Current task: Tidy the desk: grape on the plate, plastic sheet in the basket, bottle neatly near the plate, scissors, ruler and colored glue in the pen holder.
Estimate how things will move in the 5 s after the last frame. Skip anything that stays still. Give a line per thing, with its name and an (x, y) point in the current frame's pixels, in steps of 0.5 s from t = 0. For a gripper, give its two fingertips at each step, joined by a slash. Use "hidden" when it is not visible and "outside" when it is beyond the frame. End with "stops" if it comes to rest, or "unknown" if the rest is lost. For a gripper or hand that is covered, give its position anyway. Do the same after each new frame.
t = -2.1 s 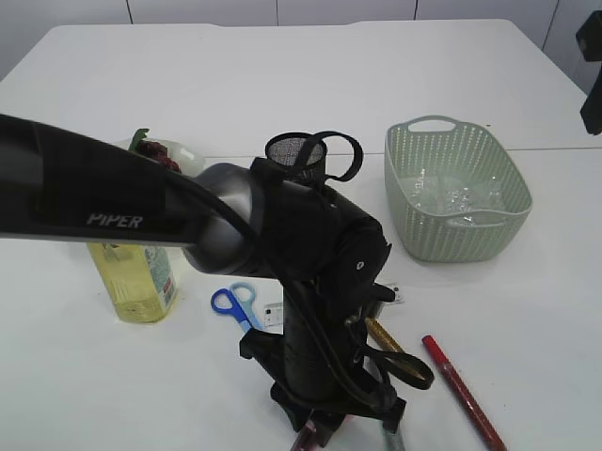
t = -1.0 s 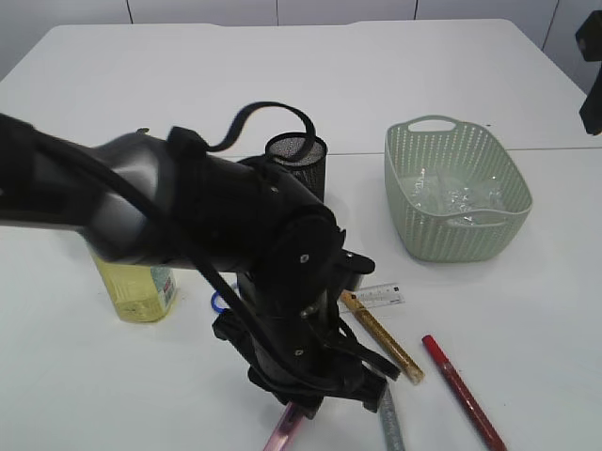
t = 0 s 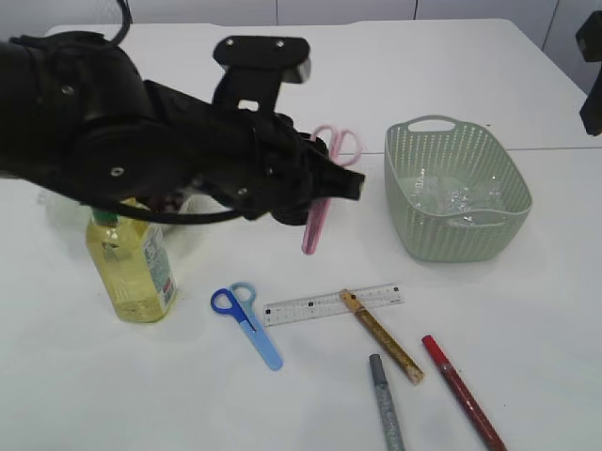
pink scissors: (325, 183) (311, 83) (301, 62) (295, 92) (296, 104) (297, 116) (296, 138) (294, 160) (293, 177) stops
robot's left gripper: (323, 181)/(336, 183) (303, 62)/(315, 61) (302, 47)/(313, 47) (294, 86)/(304, 86) (295, 96)/(305, 96) (297, 106)/(306, 106) (294, 105)/(310, 106) (292, 86)/(309, 86) (239, 24)/(260, 24) (165, 20)/(191, 17) (77, 78)/(109, 76)
robot's right gripper: (593, 122)/outside (593, 122)/outside (594, 122)/outside (597, 122)/outside (598, 122)/outside (599, 121)/outside (599, 121)/outside (599, 121)/outside (593, 122)/outside (563, 124)/outside (484, 155)/(524, 156)

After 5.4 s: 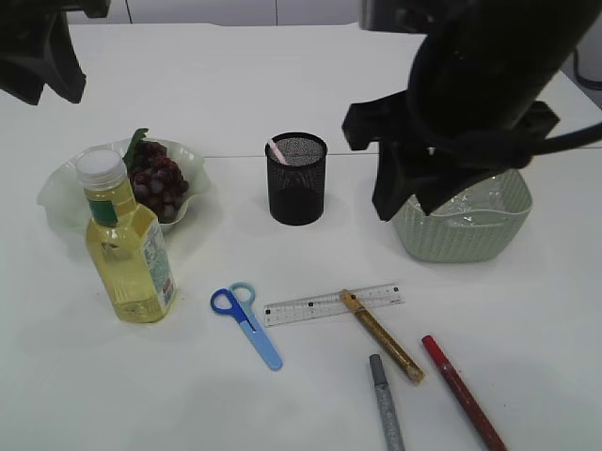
robot's left gripper: (42, 90)/(76, 88) outside/(10, 48) outside outside stops
robot's right gripper: (384, 210)/(421, 205) (296, 247)/(331, 240) (222, 281)/(255, 272) (219, 300)/(250, 290) (223, 324)/(252, 313) (225, 329)/(253, 318) (233, 325)/(260, 313) (233, 332)/(260, 320) (232, 341)/(259, 329) (228, 341)/(255, 329) (229, 336)/(256, 324)

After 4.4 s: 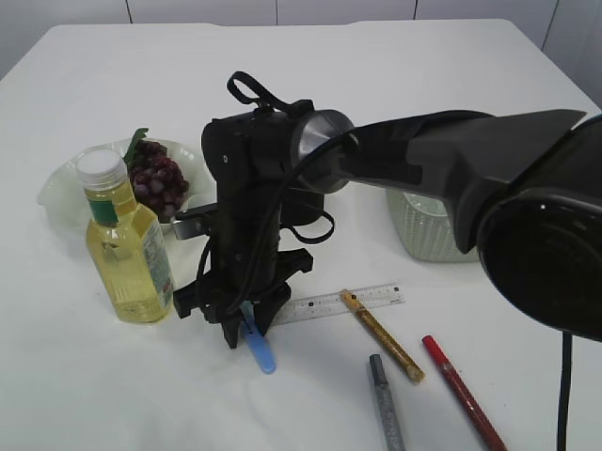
blue scissors: (246, 327) (246, 327) (245, 327) (245, 327) (245, 327) (245, 326) (244, 326) (240, 324) (234, 322) stops
robot's right gripper: (230, 343)/(257, 330) (226, 338)/(253, 326) (235, 333)/(262, 321) (235, 333)/(262, 321) (229, 341)/(256, 327) (235, 337)/(253, 327) (236, 336)/(253, 327) (229, 331)/(247, 323) (223, 324)/(241, 316) stops

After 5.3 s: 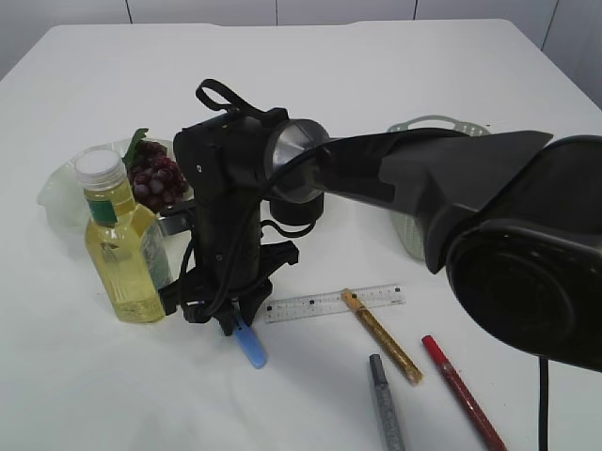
blue scissors: (234, 322) (234, 322) (234, 320) (234, 317) (230, 303) (222, 276) (245, 214) (256, 186) (257, 139) (252, 84) (269, 59)
robot's right gripper: (225, 329)/(242, 321) (225, 329)/(242, 321) (226, 328)/(240, 322) (226, 328)/(240, 322) (227, 318)/(241, 311) (219, 279)/(233, 273) (238, 218)/(253, 213) (247, 174)/(262, 169) (259, 150)/(273, 143) (251, 80)/(264, 73) (267, 68)/(280, 63)

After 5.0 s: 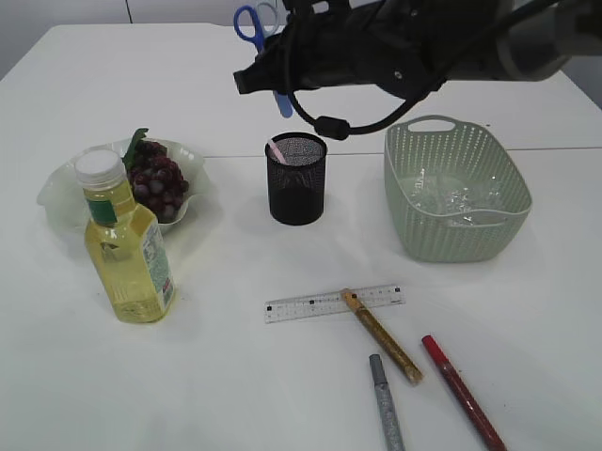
blue scissors: (268, 56) (274, 85) (279, 91) (285, 97) (291, 137) (295, 179) stops
robot's left gripper: outside outside outside outside outside outside outside outside/(3, 52) (16, 72)/(43, 78) (110, 107)/(132, 120) (228, 206)/(249, 230)
robot's right gripper: (266, 64)/(279, 59) (268, 91)/(279, 86) (273, 106)/(284, 101) (284, 105)/(296, 100) (282, 104)/(299, 99) (284, 108)/(312, 103) (328, 71)/(361, 69) (393, 99)/(428, 92) (408, 193)/(443, 181) (375, 199)/(414, 192) (393, 188)/(432, 178)

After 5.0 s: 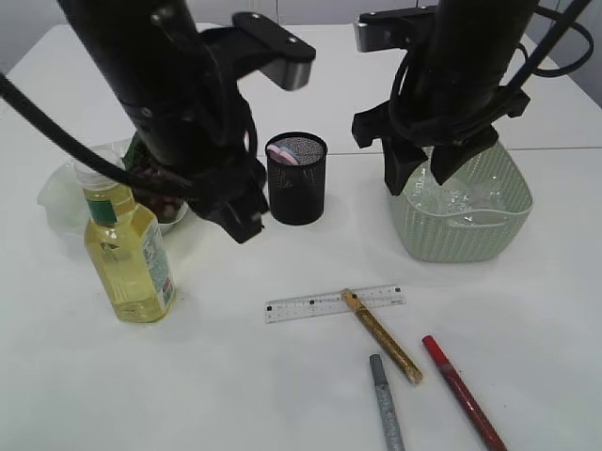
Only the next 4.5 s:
clear ruler: (335, 303) (335, 303) (335, 303) (335, 303) (335, 303) (335, 307) (334, 308) (331, 307) (322, 305) (313, 303)
robot's left gripper: (228, 206)/(249, 230) (290, 275)/(308, 301) (324, 285)/(345, 316) (339, 289)/(359, 318) (325, 283)/(342, 312) (326, 290)/(343, 318) (327, 297)/(342, 323) (329, 300)/(339, 319) (323, 301)/(332, 317) (309, 294)/(323, 309)
robot's right gripper: (393, 188)/(432, 178) (480, 163)/(522, 159) (557, 153)/(600, 155) stops

